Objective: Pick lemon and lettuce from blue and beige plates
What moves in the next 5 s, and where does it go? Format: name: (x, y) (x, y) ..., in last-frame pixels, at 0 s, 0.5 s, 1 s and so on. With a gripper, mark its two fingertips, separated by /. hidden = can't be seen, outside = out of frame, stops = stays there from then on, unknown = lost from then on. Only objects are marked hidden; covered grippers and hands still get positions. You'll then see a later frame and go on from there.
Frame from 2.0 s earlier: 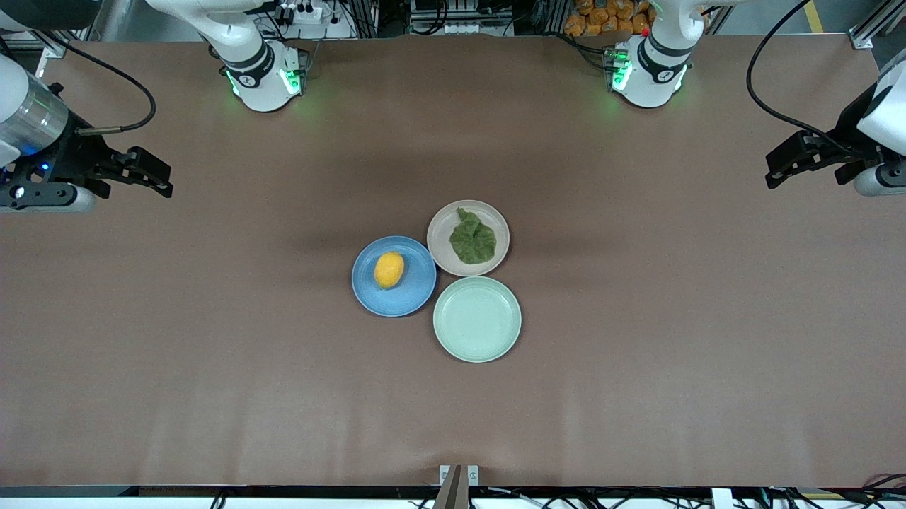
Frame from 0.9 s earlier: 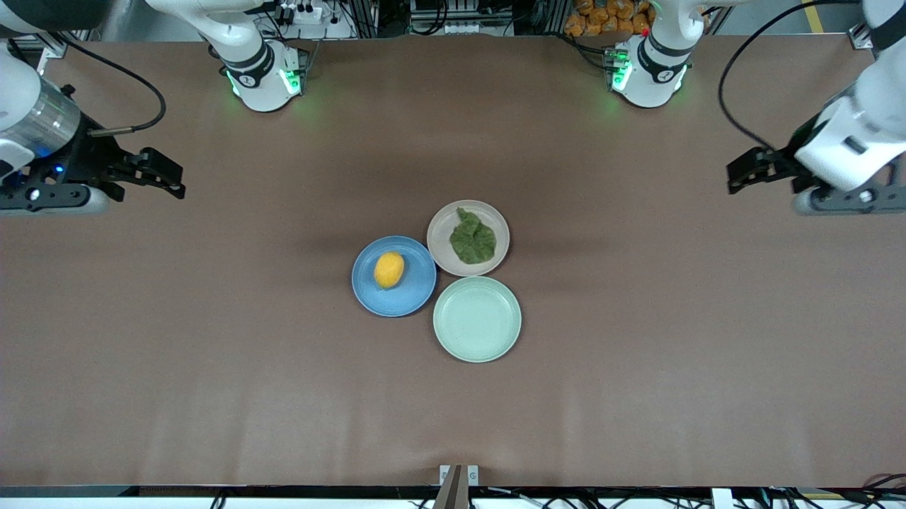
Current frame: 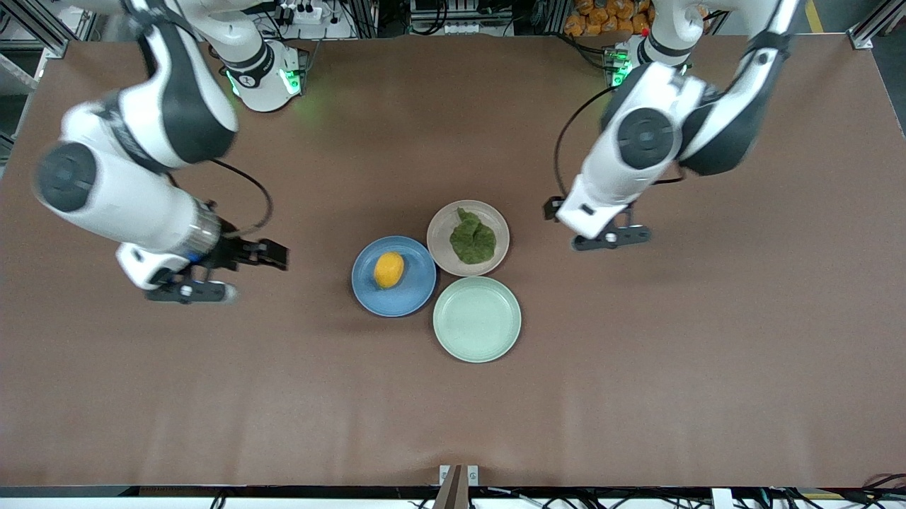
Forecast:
yellow lemon: (389, 269) (389, 269) (389, 269) (385, 269) (377, 269) (337, 267) (277, 264) (257, 262) stops
green lettuce leaf: (473, 238) (473, 238) (473, 238) (473, 238) (473, 238) (475, 246) (480, 259) (534, 294) (612, 325) (630, 332) (630, 331)
robot's left gripper: (554, 218)/(599, 211) (483, 219)/(522, 211) (455, 225)/(490, 217) (453, 229)/(484, 223) (457, 229)/(476, 225) (469, 231)/(470, 231) (466, 243)/(467, 242) (528, 277)/(529, 277) (615, 309)/(616, 309) (637, 313)/(638, 313) (646, 320)/(663, 317)
robot's right gripper: (241, 266)/(286, 266) (322, 272)/(361, 280) (362, 264)/(398, 276) (371, 262)/(404, 273) (376, 267)/(398, 274) (310, 266)/(335, 269) (245, 262)/(269, 262) (242, 261)/(265, 261) (240, 255)/(264, 255) (212, 254)/(249, 255) (152, 245)/(198, 246)

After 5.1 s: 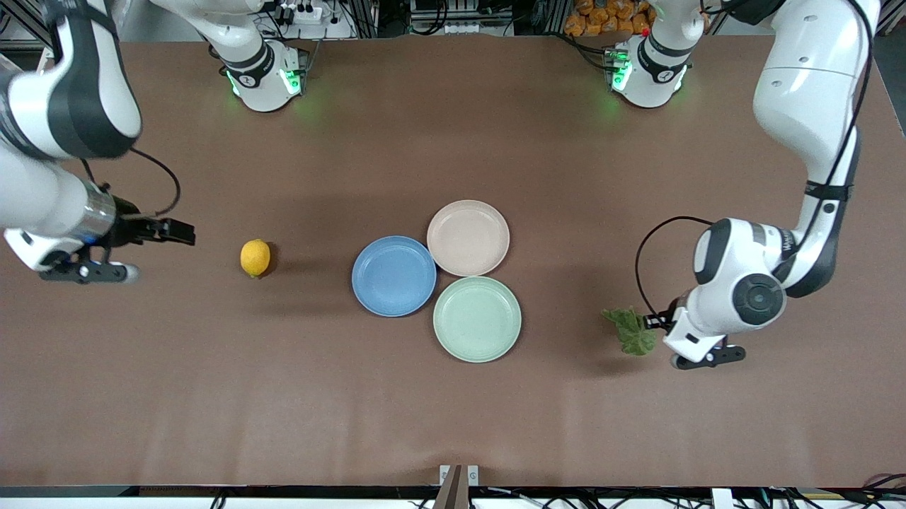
robot's left gripper: (652, 324)/(673, 320) (679, 324)/(725, 316) (719, 276)/(774, 264) (725, 233)/(782, 220) (718, 222)/(773, 210) (744, 213)/(798, 202) (747, 209)/(799, 198) (753, 198)/(805, 186) (756, 195)/(808, 183) (744, 194)/(798, 183) (755, 196)/(812, 184)
robot's right gripper: (144, 239)/(192, 240) (104, 218)/(159, 218) (86, 203)/(144, 202) stops

